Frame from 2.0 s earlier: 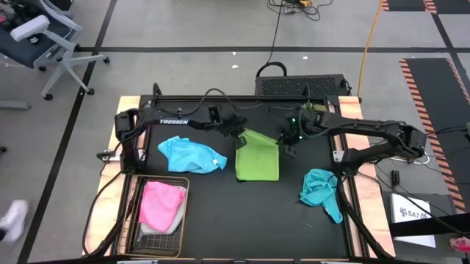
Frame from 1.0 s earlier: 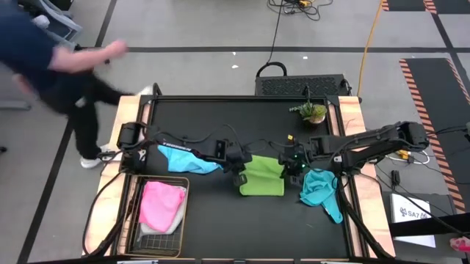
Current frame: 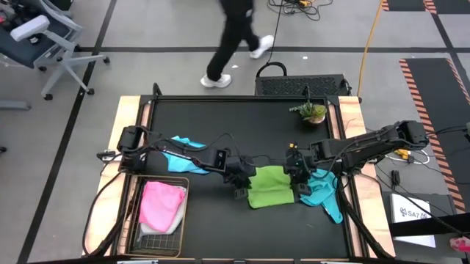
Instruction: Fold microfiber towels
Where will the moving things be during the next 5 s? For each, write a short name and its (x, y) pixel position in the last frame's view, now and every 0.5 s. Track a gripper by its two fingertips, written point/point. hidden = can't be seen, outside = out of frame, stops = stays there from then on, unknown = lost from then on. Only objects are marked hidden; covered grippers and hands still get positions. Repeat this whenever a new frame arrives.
green microfiber towel: (269, 186) (269, 186) (270, 186) (270, 183) (269, 170) stops
robot's left gripper: (251, 184)/(251, 188) (255, 169)/(257, 176) (259, 169)/(261, 176) (256, 176)/(258, 183) (249, 157)/(252, 163) (253, 167)/(253, 170) (250, 169)/(251, 171) (258, 166)/(259, 168) (255, 162)/(256, 164) (255, 173)/(255, 175) (254, 175)/(255, 177)
robot's right gripper: (290, 189)/(289, 187) (291, 193)/(290, 190) (281, 180)/(281, 176) (286, 172)/(286, 172) (276, 154)/(277, 153) (283, 165)/(283, 165) (286, 174)/(286, 174) (277, 170)/(277, 170) (276, 164)/(276, 164) (279, 157)/(279, 157) (283, 158)/(283, 158)

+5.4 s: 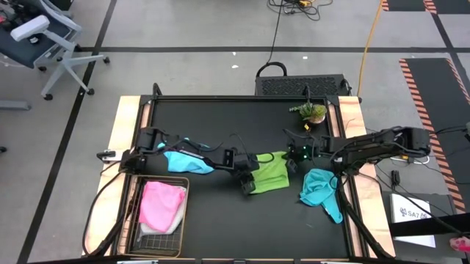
green microfiber towel: (267, 172) (266, 172) (265, 172) (265, 172) (265, 172) (267, 174) (240, 153) (213, 160) (185, 186) (164, 206) (166, 201)
robot's left gripper: (252, 180)/(252, 182) (255, 161)/(256, 163) (248, 153)/(250, 156) (248, 151)/(250, 159) (251, 157)/(253, 165) (252, 164)/(252, 164) (239, 141)/(239, 141) (200, 138)/(200, 138) (165, 183)/(165, 183) (154, 200)/(154, 200) (155, 181)/(155, 181)
robot's right gripper: (281, 157)/(281, 157) (278, 158)/(278, 158) (273, 154)/(274, 152) stops

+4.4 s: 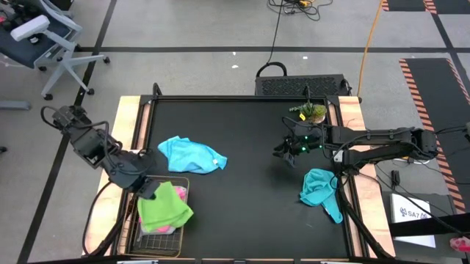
green microfiber towel: (163, 207) (166, 202) (167, 202) (162, 214) (160, 210) (164, 207) (167, 197) (168, 187) (166, 209) (164, 229) (168, 213)
robot's left gripper: (154, 199)/(154, 199) (155, 187)/(155, 187) (159, 203)/(159, 203) (146, 207)/(146, 207) (151, 207)/(151, 207) (158, 199)/(158, 199) (162, 185)/(162, 185) (162, 169)/(162, 169) (159, 201)/(159, 201) (155, 227)/(156, 227) (159, 208)/(160, 208)

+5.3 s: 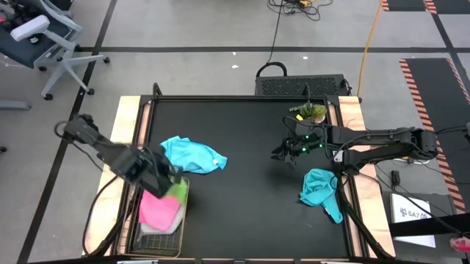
green microfiber towel: (173, 190) (172, 188) (168, 202) (163, 215) (162, 219) stops
robot's left gripper: (168, 172)/(168, 172) (164, 166)/(164, 166) (161, 202)/(161, 202) (151, 216)/(159, 217) (155, 207)/(167, 206) (161, 165)/(172, 165) (171, 140)/(181, 143) (158, 111)/(168, 118) (156, 108)/(166, 115) (154, 104)/(165, 111) (150, 97)/(162, 103)
robot's right gripper: (271, 157)/(271, 153) (271, 154)/(271, 150) (271, 154)/(271, 150) (271, 154)/(271, 150) (271, 154)/(271, 150) (259, 153)/(258, 149) (226, 164)/(226, 164) (209, 173)/(209, 173) (229, 154)/(229, 154) (288, 171)/(288, 171) (314, 187)/(314, 187)

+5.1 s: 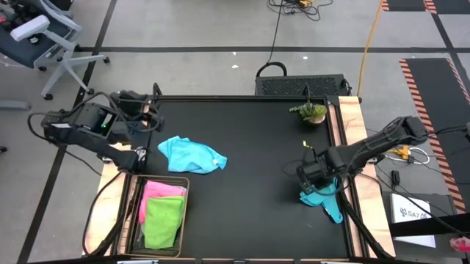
teal microfiber towel: (321, 192) (306, 181) (290, 169) (287, 167) (287, 167) (276, 163) (263, 149) (257, 142) (257, 142) (258, 142) (267, 136)
light blue microfiber towel: (190, 155) (190, 155) (190, 155) (190, 155) (190, 155) (190, 155) (190, 155) (190, 155) (190, 157) (208, 154) (216, 150)
robot's left gripper: (149, 95)/(161, 102) (148, 94)/(160, 100) (149, 97)/(161, 102) (158, 103)/(170, 109) (176, 115)/(186, 123) (186, 120)/(195, 128) (191, 131)/(198, 141) (198, 143)/(201, 154) (200, 158)/(201, 169) (227, 146)/(232, 155) (231, 125)/(236, 135)
robot's right gripper: (317, 189)/(317, 189) (310, 191)/(310, 191) (278, 163)/(278, 163) (259, 135)/(259, 135) (290, 173)/(290, 173) (295, 171)/(295, 171) (266, 139)/(266, 139) (261, 128)/(261, 128) (267, 130)/(267, 130) (267, 134)/(267, 134) (266, 138)/(266, 138)

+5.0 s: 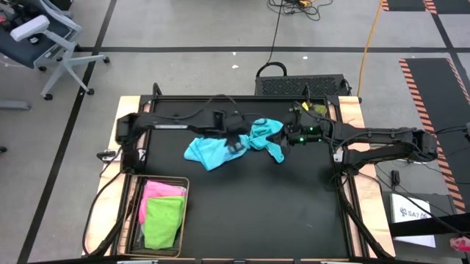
teal microfiber towel: (267, 136) (267, 136) (267, 136) (267, 136) (267, 136) (267, 136) (267, 136) (267, 137) (267, 140) (265, 153) (277, 149)
robot's left gripper: (231, 125)/(236, 135) (204, 107)/(214, 115) (203, 104)/(213, 112) (203, 104)/(213, 112) (203, 104)/(213, 111) (203, 104)/(213, 111) (203, 104)/(213, 111) (204, 103)/(214, 111) (204, 103)/(215, 111) (207, 100)/(217, 107) (227, 110)/(235, 118)
robot's right gripper: (266, 138)/(266, 138) (272, 146)/(272, 146) (287, 159)/(287, 159) (279, 161)/(281, 155) (278, 164)/(281, 156) (278, 164)/(281, 157) (278, 161)/(281, 154) (276, 162)/(280, 155) (275, 155)/(275, 155) (277, 136)/(277, 136) (283, 130)/(283, 130)

